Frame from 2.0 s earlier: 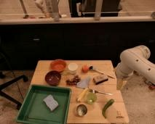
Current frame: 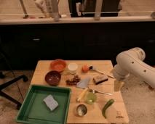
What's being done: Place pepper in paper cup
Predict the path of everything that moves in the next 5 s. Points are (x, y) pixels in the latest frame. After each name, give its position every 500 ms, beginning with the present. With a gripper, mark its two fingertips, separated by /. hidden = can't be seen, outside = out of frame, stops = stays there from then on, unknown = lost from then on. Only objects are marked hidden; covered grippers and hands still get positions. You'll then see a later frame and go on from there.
robot's right gripper: (116, 90)/(110, 73) (113, 92)/(107, 75) (111, 94)/(104, 77) (109, 96)/(102, 79) (108, 99)/(99, 82) (105, 102)/(96, 86) (106, 106)/(96, 90) (108, 105)/(98, 89) (109, 106)/(98, 90) (111, 107)/(100, 91) (113, 109)/(102, 93)

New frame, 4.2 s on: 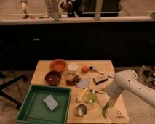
green chili pepper: (107, 107) (107, 108) (107, 108) (107, 108) (107, 108) (108, 109) (108, 109) (108, 109) (107, 108) (104, 106) (101, 104)
robot's right gripper: (110, 107)/(99, 91) (112, 108)/(101, 92) (114, 109)/(103, 93) (114, 111)/(104, 95) (115, 112)/(104, 96) (115, 113)/(105, 98) (114, 113)/(106, 100) (111, 108)/(109, 104) (111, 105)/(111, 104) (112, 101)/(111, 100) (109, 99)/(108, 98)

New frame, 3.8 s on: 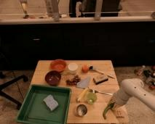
green chili pepper: (108, 109) (105, 107) (102, 105) (99, 102) (97, 100) (94, 98) (91, 95) (88, 93) (85, 91) (82, 88) (80, 86)
robot's right gripper: (111, 107)/(110, 105) (112, 102)/(111, 101) (109, 100)/(108, 99) (106, 97)/(105, 96) (103, 95)/(102, 94) (99, 93)/(98, 92) (97, 91)/(96, 90) (94, 89)/(93, 88) (90, 86)/(89, 85) (87, 84)/(86, 83) (82, 82)/(82, 81)

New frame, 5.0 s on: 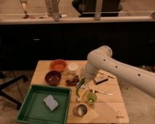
green chili pepper: (80, 86) (78, 85) (76, 83) (74, 82) (73, 80) (71, 79) (69, 77) (67, 76) (66, 74) (64, 73) (63, 72)
robot's right gripper: (82, 82)/(82, 81) (78, 80)/(77, 79) (73, 78)/(72, 78) (69, 78)/(68, 77) (68, 77)/(67, 77) (67, 78)/(66, 77) (65, 78)/(64, 77) (64, 77)/(63, 76) (64, 76)/(64, 75) (66, 72)/(66, 71) (67, 68)/(66, 67)

